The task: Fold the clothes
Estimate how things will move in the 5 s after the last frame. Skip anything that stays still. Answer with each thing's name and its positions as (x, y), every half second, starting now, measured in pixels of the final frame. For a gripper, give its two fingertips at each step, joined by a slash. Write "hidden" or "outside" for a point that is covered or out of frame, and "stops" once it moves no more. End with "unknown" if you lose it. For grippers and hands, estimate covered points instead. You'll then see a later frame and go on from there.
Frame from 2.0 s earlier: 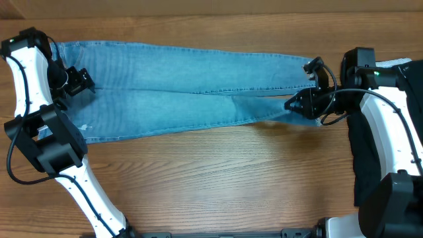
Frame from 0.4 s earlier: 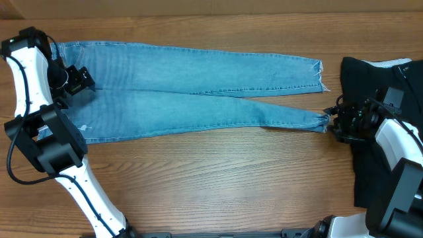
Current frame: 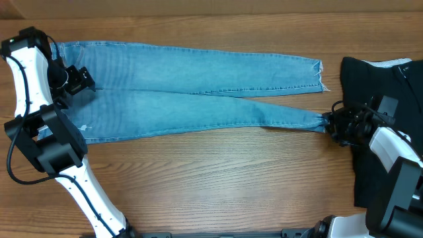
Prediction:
light blue jeans: (165, 92) (165, 92) (163, 91) (164, 95) (165, 100) stops
robot's right gripper: (323, 115)/(326, 125) (318, 114)/(318, 115) (284, 98)/(284, 99) (274, 151)/(274, 151) (256, 181)/(263, 179) (263, 145)/(280, 145) (279, 152)/(291, 154) (275, 158)/(282, 159) (288, 134)/(298, 135) (270, 145)/(280, 144) (263, 151)/(270, 151)

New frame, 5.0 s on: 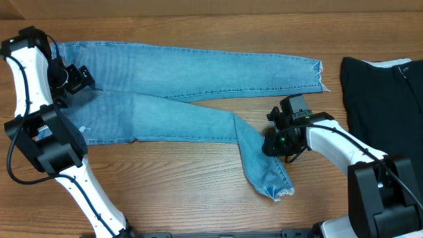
light blue jeans: (166, 102) (166, 92) (172, 91) (173, 91) (173, 90) (174, 88) (177, 85) (180, 87) (180, 87) (176, 88) (176, 96)
robot's left gripper: (69, 106)/(95, 88) (69, 106)/(95, 88) (68, 105)/(93, 88) (55, 86)/(85, 66) (58, 85)/(87, 65) (55, 86)/(85, 66) (56, 91)/(86, 71) (49, 127)/(73, 106) (80, 131)/(84, 128) (63, 124)/(64, 123) (62, 148)/(64, 147)
robot's right gripper: (263, 151)/(270, 151) (282, 101)/(282, 101) (282, 92)/(304, 91) (320, 108)/(338, 118) (311, 122)/(326, 131) (328, 80)/(328, 80) (339, 68)/(339, 68) (327, 75)/(342, 80) (319, 88)/(334, 92) (314, 100)/(314, 100) (325, 93)/(325, 93)

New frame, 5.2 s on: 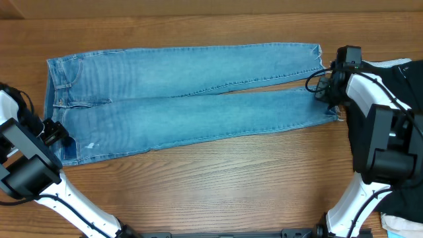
robot's left gripper: (48, 160)/(70, 144) (66, 84)/(66, 83) (88, 99)/(89, 99) (83, 86)/(83, 86) (87, 64)/(87, 64) (87, 77)/(87, 77) (91, 82)/(91, 82) (89, 81)/(113, 68) stops
robot's right gripper: (325, 97)/(327, 98) (294, 89)/(294, 89) (256, 108)/(256, 108) (263, 117)/(263, 117) (304, 59)/(304, 59) (301, 77)/(301, 77) (311, 69)/(311, 69) (215, 96)/(215, 96) (176, 105)/(177, 104) (177, 113)/(177, 113) (183, 135)/(183, 135)

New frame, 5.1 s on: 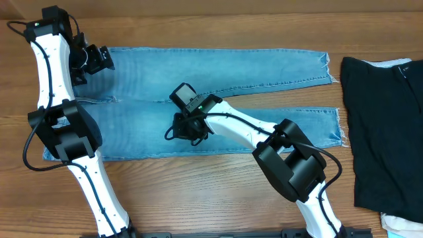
robot's left gripper: (88, 82)/(114, 68) (88, 82)/(114, 68) (88, 82)/(114, 68) (88, 82)/(114, 68) (88, 82)/(114, 68) (91, 87)/(117, 72) (47, 80)/(87, 63) (86, 141)/(117, 123) (90, 145)/(118, 125) (65, 169)/(84, 141) (58, 174)/(66, 151)
robot's right gripper: (182, 138)/(182, 138) (192, 116)/(192, 116) (199, 114)/(199, 114) (207, 35)/(241, 36) (212, 33)/(246, 34) (217, 47)/(251, 48) (323, 78)/(352, 94) (329, 133)/(348, 151) (327, 133)/(337, 145) (330, 134)/(337, 143) (331, 131)/(337, 138)

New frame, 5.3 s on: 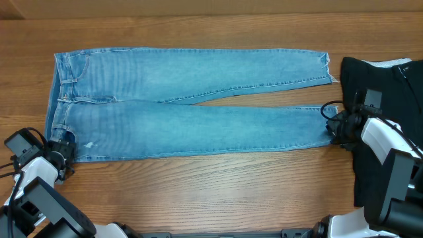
light blue jeans: (180, 103) (179, 104) (180, 105) (181, 106) (176, 99) (168, 98) (164, 94) stops
robot's left gripper: (61, 170)/(68, 147) (63, 154)/(63, 153) (64, 152)/(64, 151) (39, 134)/(40, 133) (35, 127)/(36, 127) (34, 115)/(35, 114) (37, 112)/(37, 111) (21, 111)/(41, 85) (44, 86)/(44, 86) (58, 89)/(85, 67) (58, 89)/(85, 67)
robot's right gripper: (332, 129)/(337, 137) (332, 132)/(335, 136) (341, 124)/(341, 124) (354, 84)/(354, 84) (340, 70)/(340, 70) (330, 61)/(330, 61) (316, 47)/(316, 47) (304, 30)/(320, 51) (295, 47)/(308, 55) (232, 59)/(245, 52) (214, 72)/(218, 60)

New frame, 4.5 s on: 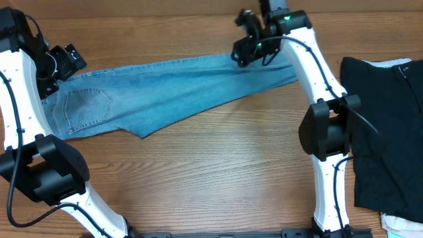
robot's right gripper: (232, 59)/(245, 52) (214, 72)/(218, 60) (216, 71)/(217, 68) (213, 58)/(213, 58) (217, 53)/(227, 44) (279, 64)/(287, 66) (303, 60)/(309, 67) (303, 62)/(309, 70) (309, 72)/(309, 72) (308, 68)/(327, 73) (306, 68)/(314, 71)

